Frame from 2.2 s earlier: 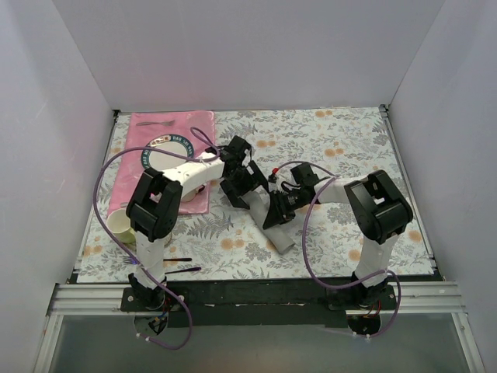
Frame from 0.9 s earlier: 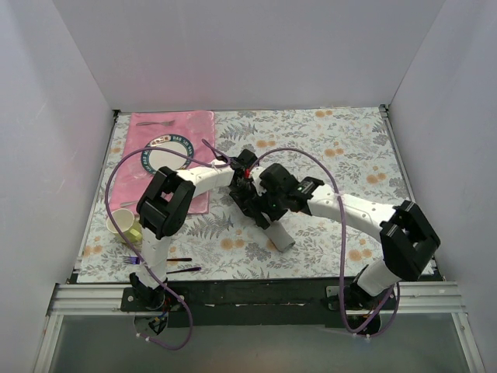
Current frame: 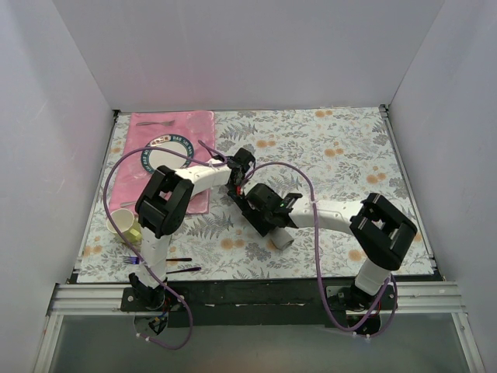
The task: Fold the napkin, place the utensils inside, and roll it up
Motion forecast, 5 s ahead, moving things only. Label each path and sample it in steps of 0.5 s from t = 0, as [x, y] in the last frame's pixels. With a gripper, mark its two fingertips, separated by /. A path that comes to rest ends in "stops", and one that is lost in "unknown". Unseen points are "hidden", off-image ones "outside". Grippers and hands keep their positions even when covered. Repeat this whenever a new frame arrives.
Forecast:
gray cloth napkin: [269, 221] [272, 219] [270, 215] [276, 217] [279, 218] [277, 219] [276, 218] [275, 218] [274, 215] [278, 217] [279, 219]
robot's left gripper: [258, 217]/[264, 212] [249, 215]/[266, 201] [244, 208]/[264, 191] [252, 220]/[271, 206] [258, 215]/[265, 210] [259, 214]/[266, 210] [260, 215]/[266, 210] [248, 209]/[265, 196] [246, 207]/[264, 191] [256, 222]/[273, 209] [264, 216]/[270, 210]
robot's right gripper: [262, 227]/[273, 215] [266, 222]/[270, 219] [265, 222]/[268, 221] [267, 222]/[269, 222] [272, 218]/[283, 215] [260, 224]/[275, 209] [266, 223]/[277, 211] [268, 220]/[273, 216] [268, 218]/[272, 216] stops

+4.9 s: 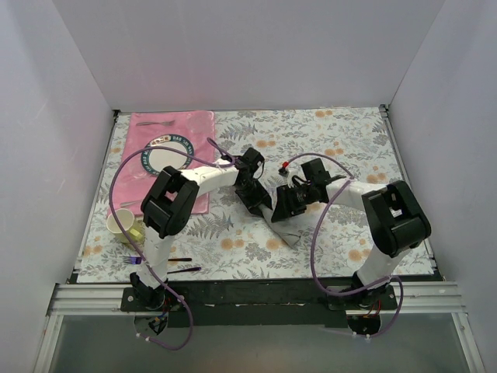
gray cloth napkin: [280, 219] [277, 218] [274, 216] [272, 213] [272, 211] [274, 213] stops
robot's left gripper: [263, 216]/[270, 210] [263, 214]/[269, 209] [263, 213]/[269, 209] [251, 211]/[268, 197] [252, 203]/[269, 187] [254, 203]/[272, 188] [257, 213]/[276, 200] [259, 212]/[270, 205] stops
robot's right gripper: [271, 220]/[279, 217] [265, 223]/[278, 209] [268, 224]/[278, 213] [271, 218]/[276, 214] [269, 218]/[273, 216] [269, 219]/[272, 219] [269, 219]/[272, 219] [268, 218]/[273, 218] [266, 211]/[281, 200] [265, 220]/[280, 206] [270, 218]/[276, 213]

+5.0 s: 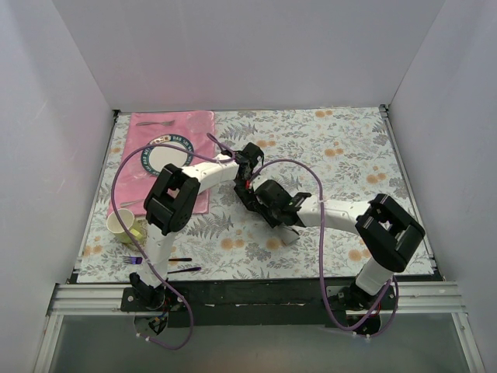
robot's left gripper: [261, 213]/[273, 205] [246, 202]/[263, 187] [252, 197]/[269, 181] [258, 209]/[275, 194] [259, 207]/[268, 200] [256, 208]/[271, 197] [251, 204]/[270, 188] [234, 191]/[253, 170] [228, 190]/[245, 168] stops
robot's right gripper: [271, 218]/[277, 212] [270, 210]/[274, 207] [271, 211]/[274, 209] [270, 213]/[274, 211] [268, 216]/[275, 212] [264, 216]/[276, 209] [261, 206]/[276, 198] [267, 197]/[283, 191] [265, 199]/[278, 195] [265, 207]/[276, 202] [262, 211]/[270, 207]

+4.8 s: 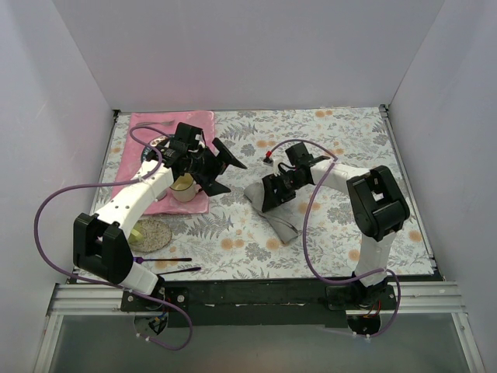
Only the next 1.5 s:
gray cloth napkin: [271, 211] [269, 213] [260, 223] [251, 233]
robot's right gripper: [262, 211]/[272, 206] [260, 214]/[264, 210] [242, 239]/[245, 234] [239, 245]/[242, 235]

